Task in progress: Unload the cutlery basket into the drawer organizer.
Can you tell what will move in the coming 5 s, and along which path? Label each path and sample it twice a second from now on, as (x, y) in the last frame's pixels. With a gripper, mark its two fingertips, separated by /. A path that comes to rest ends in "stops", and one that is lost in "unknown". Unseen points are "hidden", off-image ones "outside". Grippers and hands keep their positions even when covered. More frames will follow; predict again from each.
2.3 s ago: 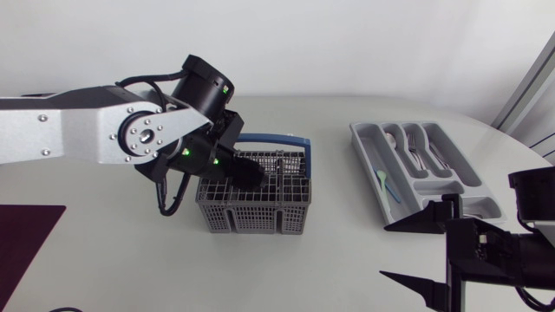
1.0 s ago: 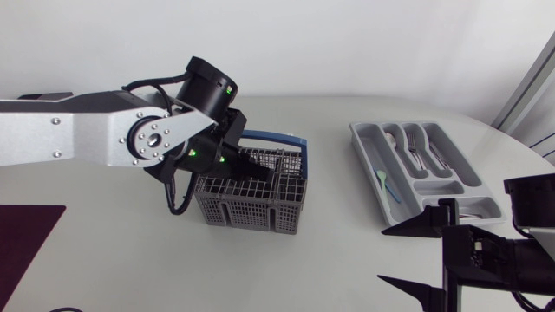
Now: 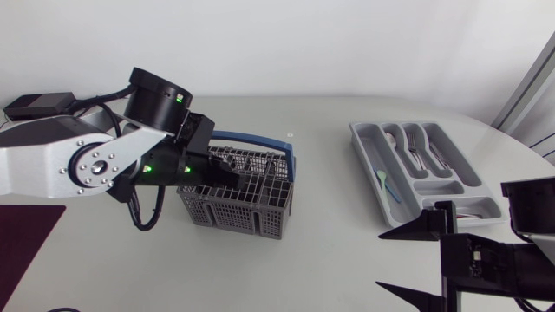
small metal spoon: (232, 173) (226, 169) (220, 165) (214, 161) (210, 157) (223, 157) (246, 158) (266, 168) (281, 193) (297, 218) (307, 231)
robot's left gripper: (228, 177)/(234, 179) (225, 175)/(230, 177) (226, 169)/(230, 170) (220, 160)/(224, 161) (214, 152)/(219, 153) (215, 147)/(220, 149) (235, 133)/(239, 136) (272, 177)/(275, 182) (289, 232)/(290, 240) (299, 250)/(299, 256) (303, 237)/(302, 242)
robot's right gripper: (375, 286)/(378, 239) (375, 287)/(378, 239) (374, 288)/(378, 240) (374, 289)/(378, 241) (373, 292)/(377, 243) (361, 287)/(367, 238) (349, 268)/(358, 221) (335, 258)/(344, 212) (325, 260)/(327, 211) (319, 271)/(311, 221) (311, 266)/(302, 231)

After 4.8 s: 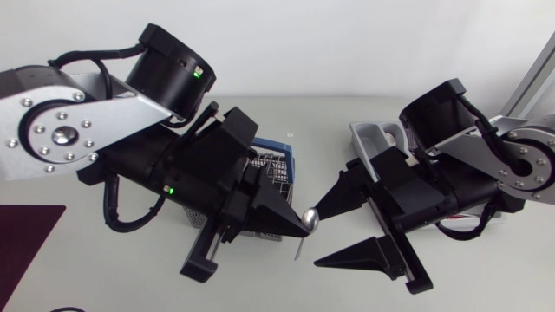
small metal spoon: (306, 232) (308, 230) (309, 227) (317, 225) (332, 221) (369, 208) (405, 195) (437, 195) (454, 195) hidden (453, 211)
robot's left gripper: (303, 244)/(303, 249) (304, 234)/(304, 239) (305, 232)/(305, 236) (304, 222)/(303, 234) (286, 143)/(297, 178) (264, 159)/(281, 197) (250, 164)/(269, 205) (233, 178)/(254, 217) (224, 186)/(244, 225) stops
robot's right gripper: (313, 269)/(302, 225) (306, 253)/(298, 227) (305, 244)/(303, 237) (307, 243)/(307, 242) (325, 228)/(325, 228) (355, 213)/(355, 213) (393, 203)/(393, 203) (432, 202)/(432, 202) (460, 202)/(460, 202) (466, 211)/(466, 211) (455, 212)/(457, 205)

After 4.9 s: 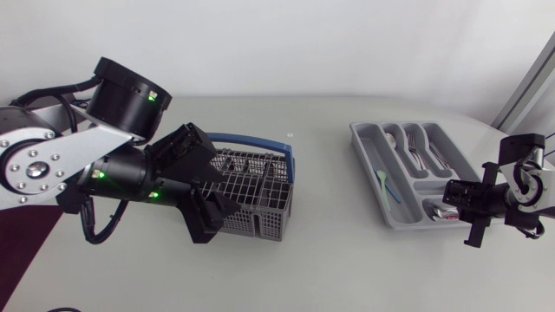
gray cutlery basket with blue handle: (236, 187) (236, 187) (236, 187) (236, 187) (236, 187) (237, 187) (244, 187) (250, 187) (250, 183) stops
robot's left gripper: (223, 186)/(243, 225) (216, 181)/(238, 221) (182, 177)/(208, 211) (188, 184)/(200, 199) (200, 190)/(203, 193) (204, 192)/(207, 194) (210, 193)/(213, 196) (222, 196)/(224, 199) (221, 195)/(223, 198) (219, 194)/(221, 196) (216, 189)/(219, 191)
robot's right gripper: (458, 212)/(459, 208) (460, 200)/(468, 178) (388, 199)/(402, 168) (325, 199)/(327, 192) (289, 187)/(289, 186) (279, 195)/(279, 195) (293, 183)/(293, 183) (298, 177)/(298, 177) (299, 193)/(299, 193) (298, 182)/(298, 182) (296, 188)/(296, 188)

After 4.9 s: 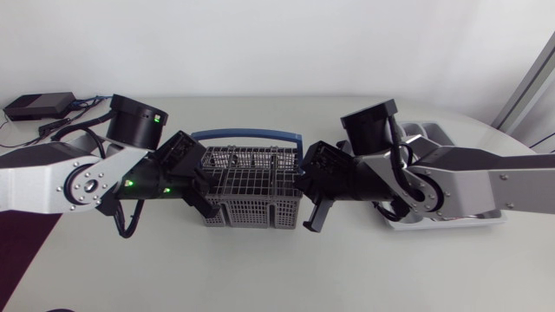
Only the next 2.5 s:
robot's left gripper: (217, 189)/(220, 191) (216, 190)/(219, 193) (200, 176)/(203, 179) (131, 152)/(166, 175) (90, 162)/(136, 184) (79, 182)/(128, 193)
robot's right gripper: (294, 188)/(294, 188) (302, 184)/(302, 184) (318, 169)/(318, 169) (359, 175)/(389, 141) (418, 177)/(466, 148) (427, 188)/(480, 175)

